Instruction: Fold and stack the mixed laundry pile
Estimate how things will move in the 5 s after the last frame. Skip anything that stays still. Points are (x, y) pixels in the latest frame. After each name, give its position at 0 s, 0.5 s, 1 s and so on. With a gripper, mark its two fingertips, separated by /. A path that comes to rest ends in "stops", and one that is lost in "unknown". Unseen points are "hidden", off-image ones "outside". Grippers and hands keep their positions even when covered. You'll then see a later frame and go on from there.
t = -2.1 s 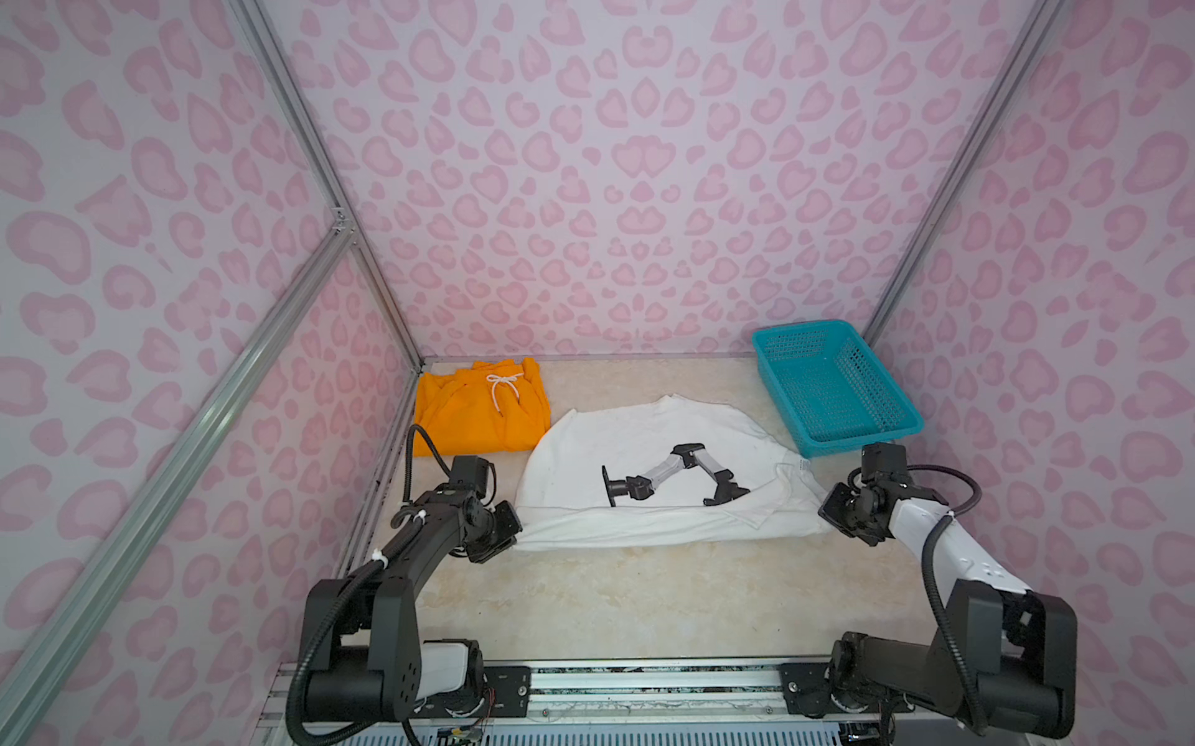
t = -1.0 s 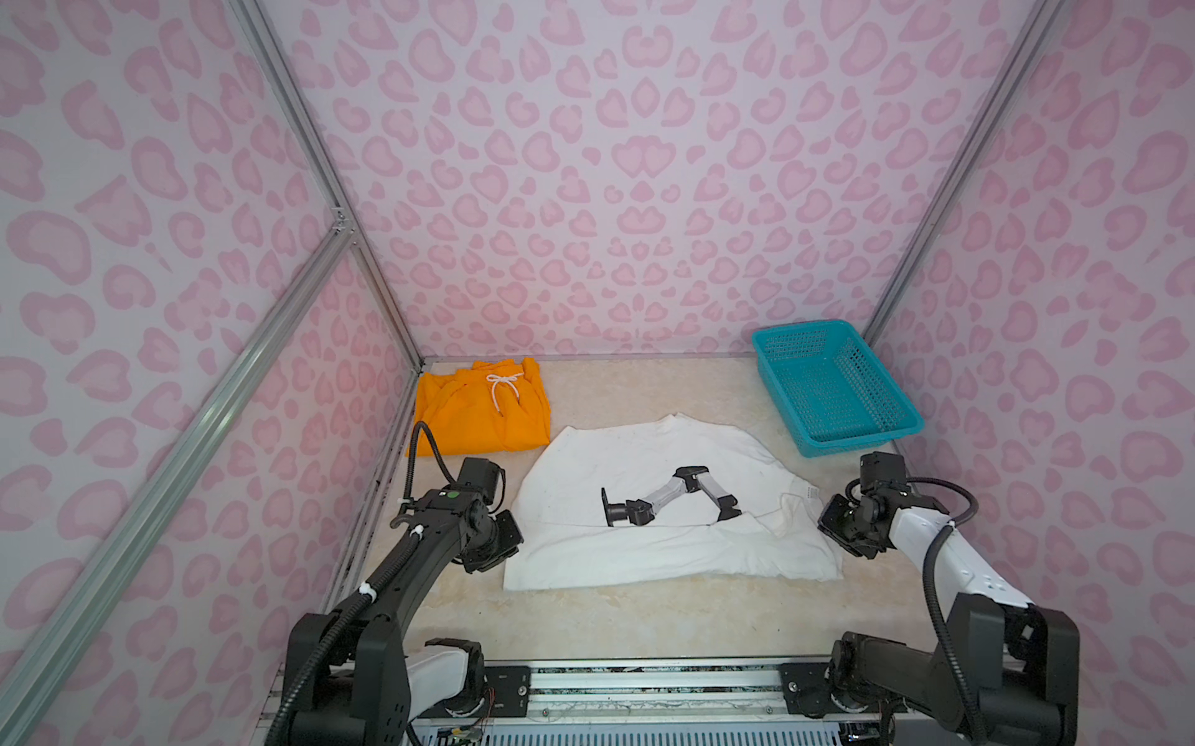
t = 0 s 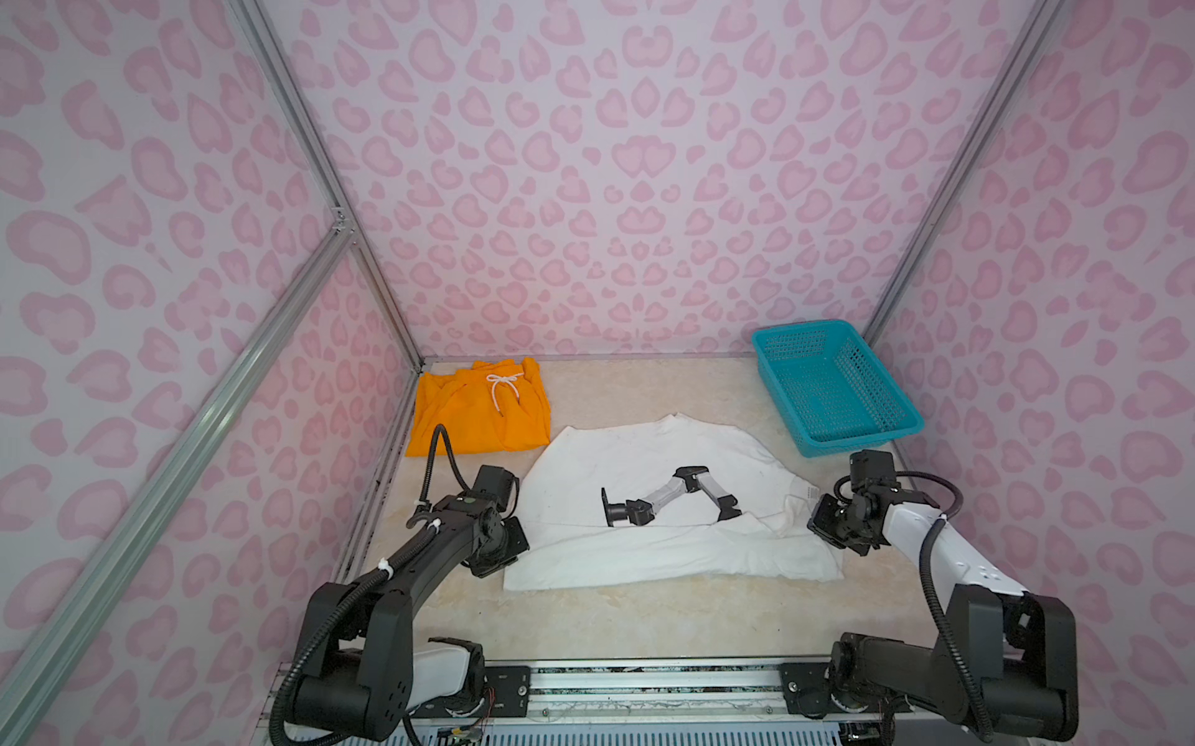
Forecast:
robot's left gripper: (510, 558)/(510, 558) (497, 569)/(512, 560) (511, 565)/(511, 565) (508, 575)/(509, 575) (497, 575)/(512, 567) (508, 556)/(521, 552) (518, 542)/(519, 542) (497, 551)/(517, 545) (510, 539)/(511, 538) (507, 524)/(508, 524) (499, 519)/(510, 516)
robot's right gripper: (817, 531)/(818, 531) (818, 535)/(818, 535) (817, 534)/(818, 535) (816, 532)/(817, 532) (784, 500)/(805, 507) (736, 516)/(751, 518) (739, 512)/(755, 513) (730, 520)/(745, 522) (729, 512)/(731, 512) (720, 489)/(720, 489) (721, 467)/(742, 466)

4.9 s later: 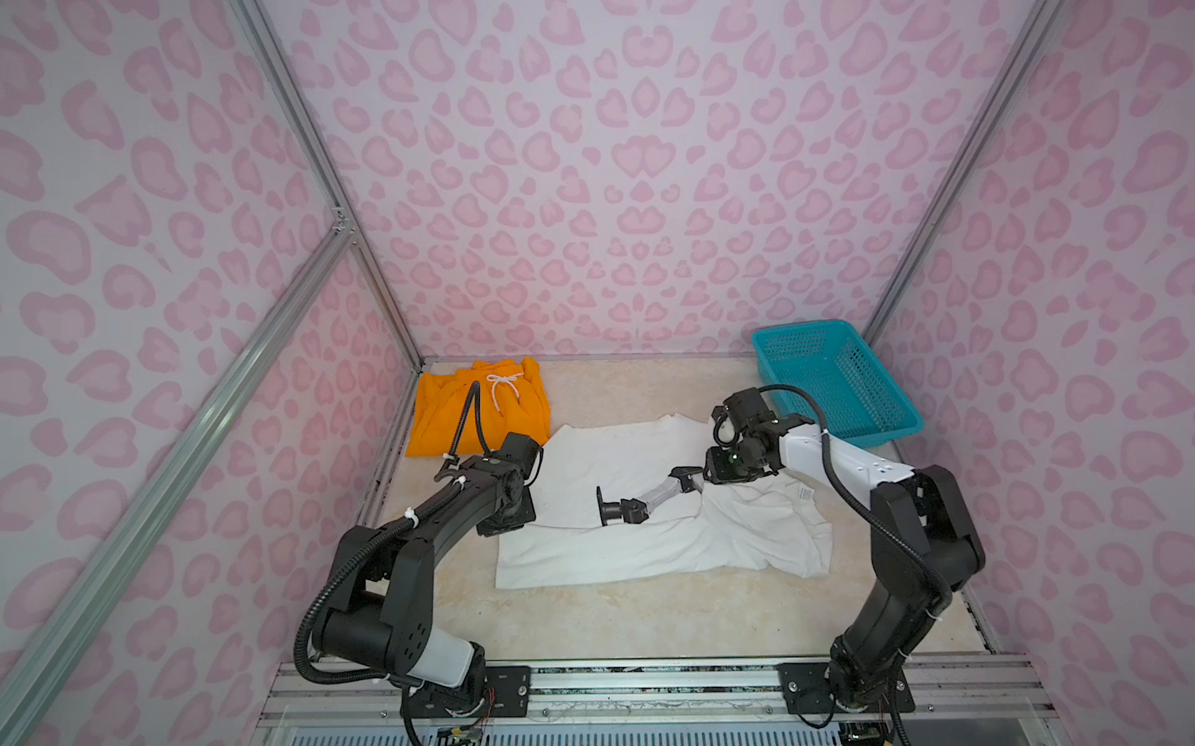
white printed T-shirt: (659, 507) (659, 507) (665, 509) (667, 511) (667, 511) (667, 511) (667, 511) (667, 511) (667, 515) (668, 527) (668, 535)
robot's left gripper: (501, 524)/(508, 522) (525, 514)/(536, 512) (540, 552)/(549, 549) (540, 558)/(549, 555) (549, 536)/(559, 534) (569, 545)/(578, 544) (570, 546)/(579, 545) (580, 486)/(588, 485) (564, 502)/(572, 500) (562, 530)/(569, 527) (529, 460)/(540, 455)
robot's right gripper: (706, 475)/(722, 474) (788, 510)/(804, 515) (809, 545)/(820, 555) (837, 539)/(851, 551) (787, 497)/(802, 507) (776, 496)/(791, 506) (783, 487)/(796, 495) (739, 469)/(754, 471) (716, 490)/(730, 491) (718, 508)/(733, 510) (716, 492)/(732, 493)

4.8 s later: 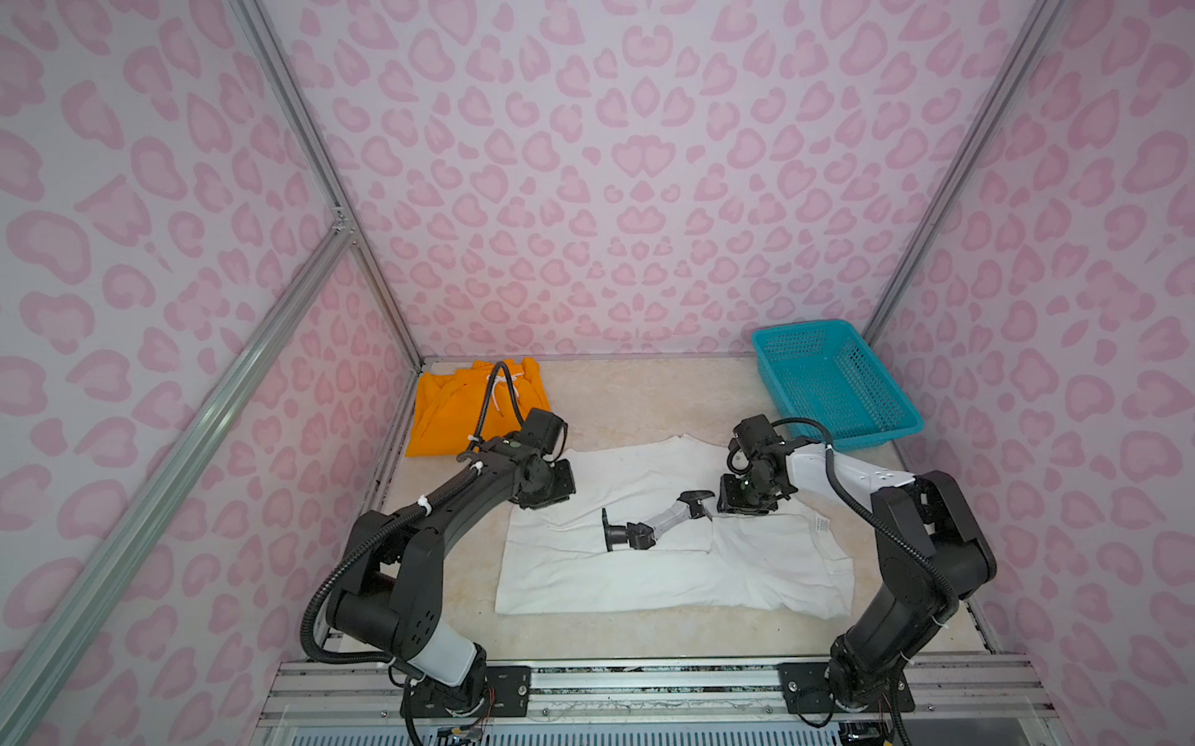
robot's left gripper: (557, 496)/(566, 493) (524, 477)/(535, 472) (562, 488)/(566, 487) (575, 524)/(587, 524) (558, 476)/(583, 475) (572, 497)/(587, 494) (577, 490)/(582, 489) (584, 501)/(590, 500) (597, 528)/(613, 528) (610, 533)/(626, 538) (612, 538)/(628, 542)
robot's right gripper: (719, 509)/(735, 510) (697, 472)/(713, 471) (681, 476)/(697, 475) (682, 483)/(698, 482) (681, 482)/(697, 482) (687, 486)/(702, 486) stops

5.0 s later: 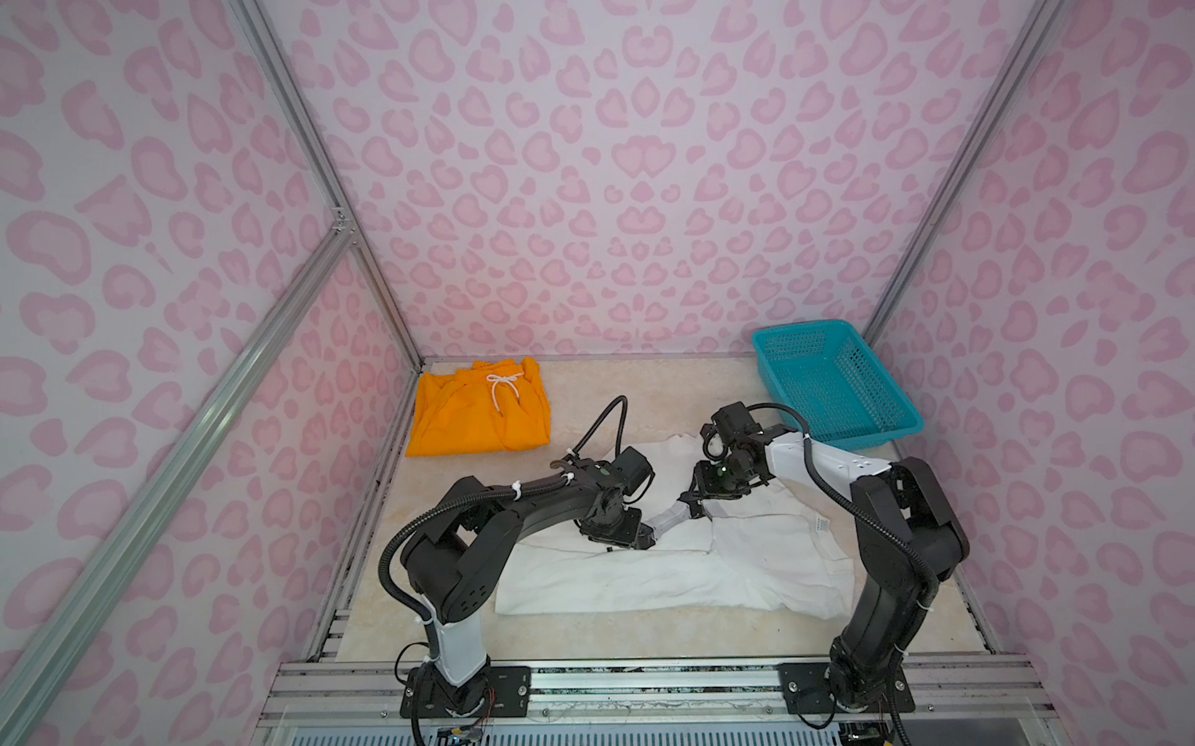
white printed T-shirt: (674, 537) (676, 537) (674, 535) (668, 532) (657, 528) stops
robot's left gripper: (612, 538)/(628, 542) (615, 539)/(622, 540) (608, 523)/(608, 524) (552, 456)/(553, 456) (505, 445)/(506, 445) (505, 447)/(506, 447) (505, 448)/(506, 448) (507, 454)/(508, 454) (511, 460)/(512, 460) stops
robot's right gripper: (690, 494)/(706, 494) (694, 495)/(709, 495) (696, 496)/(712, 497) (707, 474)/(723, 474) (725, 450)/(748, 450) (718, 453)/(732, 454) (723, 445)/(723, 445) (697, 525)/(713, 518) (710, 452)/(731, 454) (705, 462)/(706, 463) (678, 488)/(686, 484)

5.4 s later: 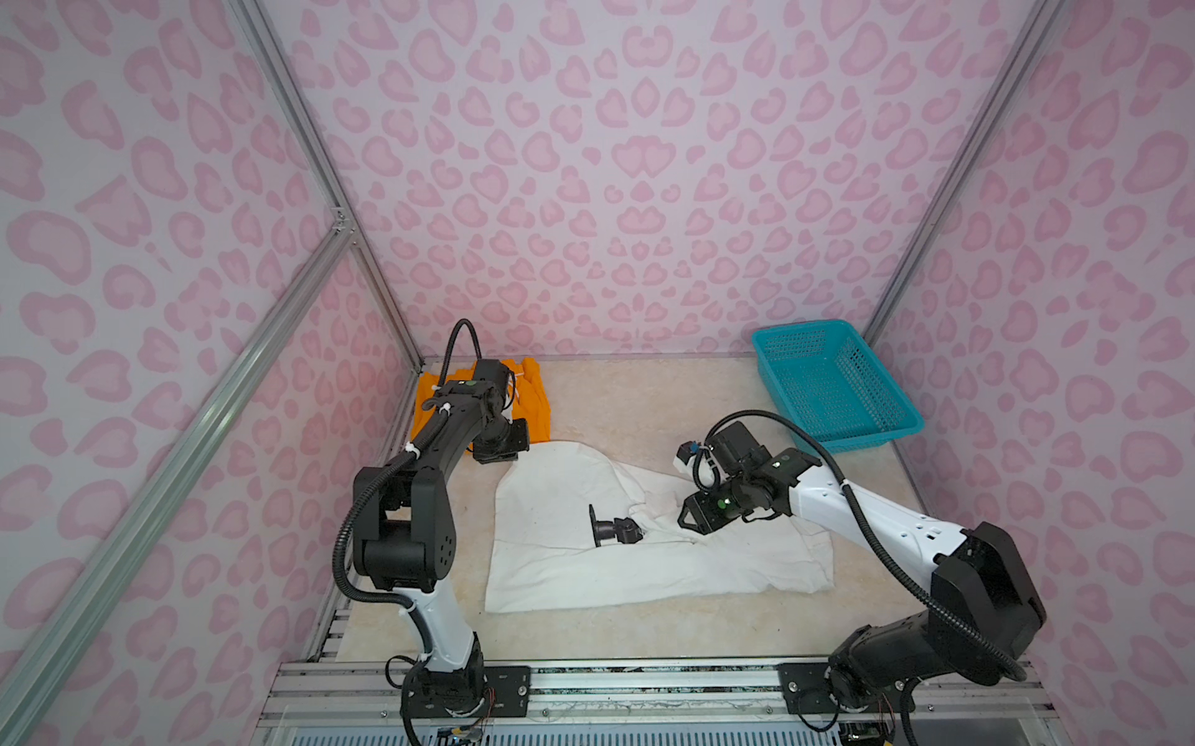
robot's right gripper: (680, 523)/(695, 515) (682, 498)/(697, 495) (672, 513)/(682, 511) (695, 543)/(695, 543) (654, 489)/(667, 484) (646, 496)/(658, 493) (640, 499)/(653, 497) (642, 498)/(647, 497) (662, 476)/(662, 476) (723, 406)/(723, 406) (716, 357)/(716, 357)

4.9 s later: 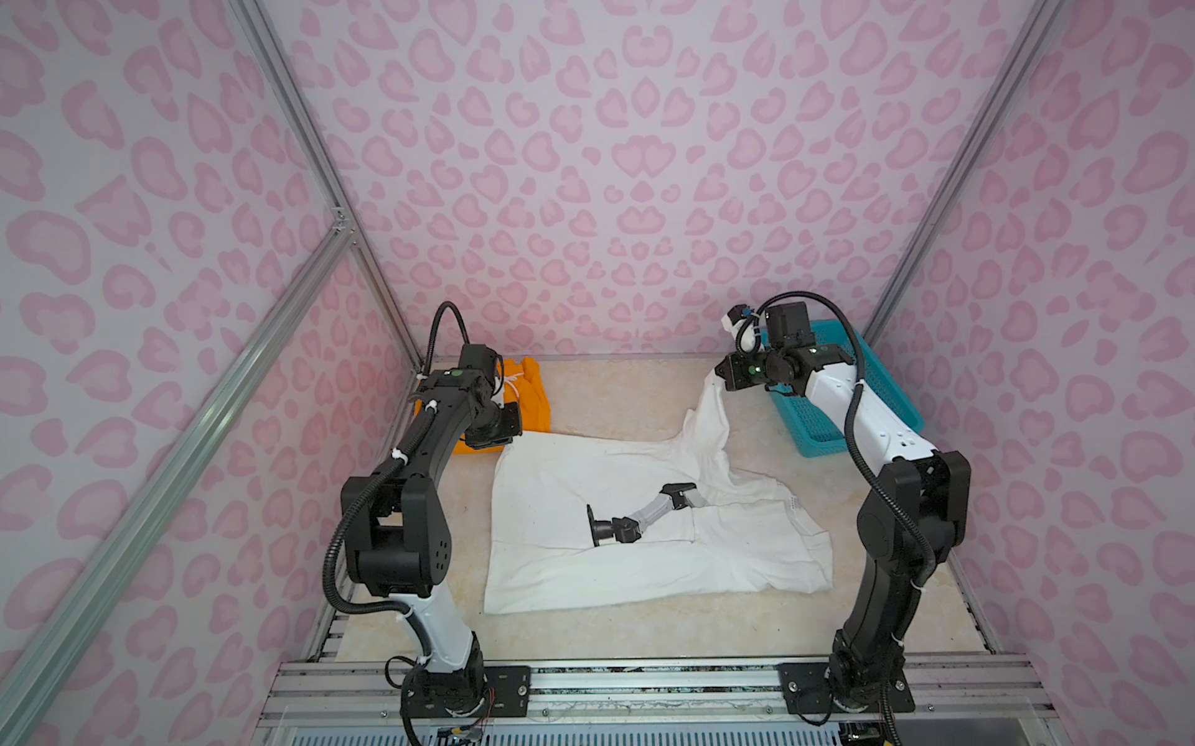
white printed T-shirt: (652, 518) (655, 511) (655, 509) (659, 523) (661, 538) stops
robot's left gripper: (511, 440)/(513, 439) (506, 447)/(507, 447) (498, 446)/(499, 446) (486, 483)/(487, 483) (491, 511)/(492, 511) (493, 506)/(494, 506) (491, 503)/(513, 499) (495, 526)/(515, 519) (490, 523)/(509, 515) (499, 511)/(501, 510) (500, 501)/(503, 500)
robot's right gripper: (717, 370)/(717, 370) (713, 355)/(713, 355) (730, 355)/(730, 355) (763, 413)/(763, 413) (798, 470)/(798, 470) (813, 515)/(814, 516) (799, 505)/(820, 514) (719, 497)/(735, 498) (704, 496)/(717, 496) (675, 490)/(686, 487) (710, 508)/(724, 506)

